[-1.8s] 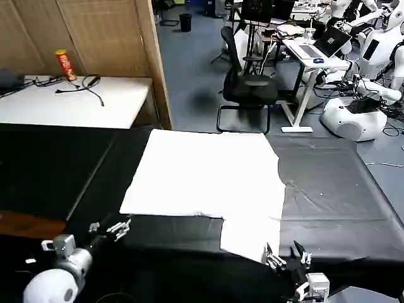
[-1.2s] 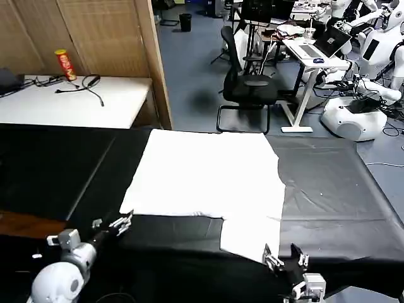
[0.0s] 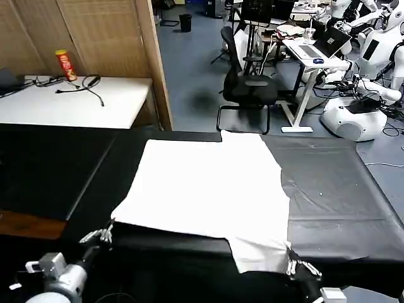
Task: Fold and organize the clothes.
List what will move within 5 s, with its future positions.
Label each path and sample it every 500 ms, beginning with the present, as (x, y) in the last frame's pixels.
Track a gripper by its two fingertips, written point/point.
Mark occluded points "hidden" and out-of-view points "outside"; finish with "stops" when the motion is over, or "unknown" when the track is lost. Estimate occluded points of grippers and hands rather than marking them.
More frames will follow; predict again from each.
white T-shirt: (211, 193) (208, 178) (208, 174) (208, 174) (208, 174) (208, 174) (208, 175) (209, 192) (209, 202) stops
robot's left gripper: (116, 215)/(116, 215) (116, 193)/(116, 193) (121, 186)/(121, 186) (118, 181)/(138, 180) (119, 192)/(138, 191) (128, 201)/(131, 200) (130, 204)/(130, 204) (121, 221)/(122, 221) (105, 242)/(129, 244) (106, 194)/(129, 195) (123, 153)/(141, 153)
robot's right gripper: (287, 218)/(287, 218) (282, 187)/(282, 187) (275, 178)/(275, 178) (261, 183)/(280, 181) (268, 202)/(289, 199) (274, 207)/(279, 206) (284, 218)/(286, 218) (291, 237)/(293, 236) (281, 247)/(306, 244) (274, 170)/(296, 168) (260, 147)/(279, 146)

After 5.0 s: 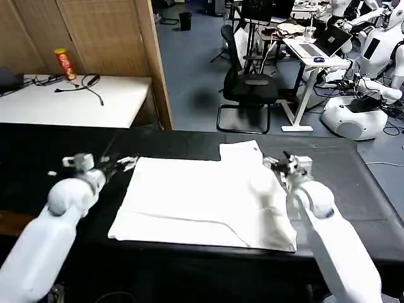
robot's left gripper: (123, 153)/(141, 153) (133, 159)/(149, 158) (138, 157)/(151, 157) (148, 160)/(148, 160) (148, 154)/(148, 154) (142, 150)/(142, 151) (145, 157)/(146, 157) (144, 161)/(145, 161) (144, 163)/(144, 163) (140, 161)/(140, 161) (136, 168)/(136, 168)
robot's right gripper: (260, 147)/(279, 146) (257, 150)/(274, 150) (256, 152)/(272, 152) (263, 152)/(264, 152) (269, 146)/(269, 146) (261, 151)/(279, 150) (258, 151)/(274, 154) (257, 152)/(267, 153) (261, 152)/(261, 152) (266, 141)/(266, 141) (274, 165)/(274, 165)

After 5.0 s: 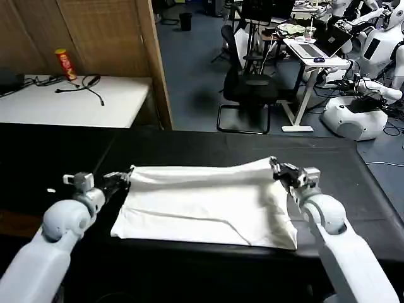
white T-shirt: (207, 205) (205, 215) (206, 218) (206, 220) (206, 220) (206, 220) (205, 220) (201, 211) stops
robot's left gripper: (136, 168)/(136, 168) (134, 187)/(134, 188) (129, 202)/(129, 202) (116, 208)/(137, 211) (120, 192)/(141, 193) (126, 188)/(144, 186) (135, 190)/(135, 190) (132, 181)/(134, 181) (115, 178)/(135, 177) (115, 195)/(135, 193) (122, 202)/(134, 202)
robot's right gripper: (274, 165)/(274, 165) (278, 193)/(278, 193) (277, 206)/(277, 206) (271, 217)/(292, 213) (277, 188)/(298, 187) (274, 190)/(294, 191) (281, 194)/(282, 194) (272, 179)/(274, 179) (270, 177)/(290, 176) (274, 183)/(295, 182) (275, 183)/(297, 182)

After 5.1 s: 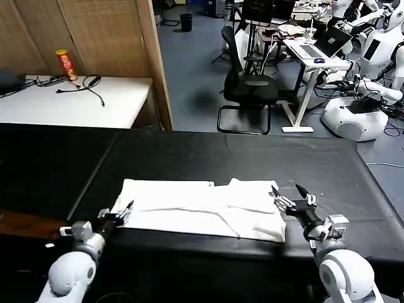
white T-shirt: (200, 208) (177, 205) (157, 203) (176, 205) (187, 205) (190, 206) stops
robot's left gripper: (127, 202)/(131, 202) (127, 202)/(127, 202) (87, 185)/(87, 185) (133, 187)/(133, 187) (189, 190)/(189, 190) (213, 189)/(213, 189) (212, 193)/(232, 198) (215, 188)/(235, 192) (170, 183)/(191, 187) (157, 185)/(178, 187) (150, 193)/(167, 190)
robot's right gripper: (274, 183)/(296, 181) (273, 182)/(295, 181) (271, 184)/(293, 183) (272, 189)/(294, 189) (272, 193)/(295, 192) (272, 195)/(295, 194) (268, 193)/(291, 193) (248, 195)/(269, 189) (222, 188)/(242, 181) (230, 187)/(249, 184) (235, 187)/(257, 184)

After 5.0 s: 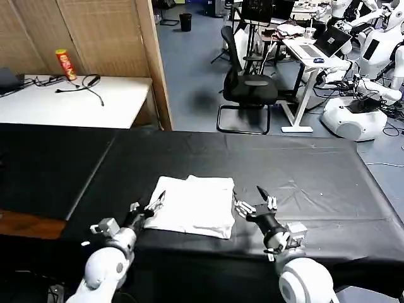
white T-shirt: (191, 206) (190, 206) (164, 198) (148, 194) (157, 197) (166, 199) (173, 201) (179, 200) (196, 202) (203, 203) (203, 203)
robot's left gripper: (150, 193)/(167, 190) (160, 195)/(160, 195) (151, 187)/(151, 187) (98, 154)/(98, 154) (146, 170)/(146, 170) (193, 180)/(214, 187) (173, 180)/(194, 187) (155, 183)/(177, 190) (145, 190)/(167, 195) (133, 198)/(155, 203) (119, 233)/(143, 235)
robot's right gripper: (235, 187)/(257, 184) (237, 185)/(260, 181) (243, 185)/(267, 183) (241, 188)/(264, 186) (240, 197)/(262, 195) (223, 205)/(244, 202) (207, 203)/(220, 202) (209, 203)/(209, 203) (235, 203)/(253, 202) (252, 198)/(274, 190) (267, 229)/(294, 226)

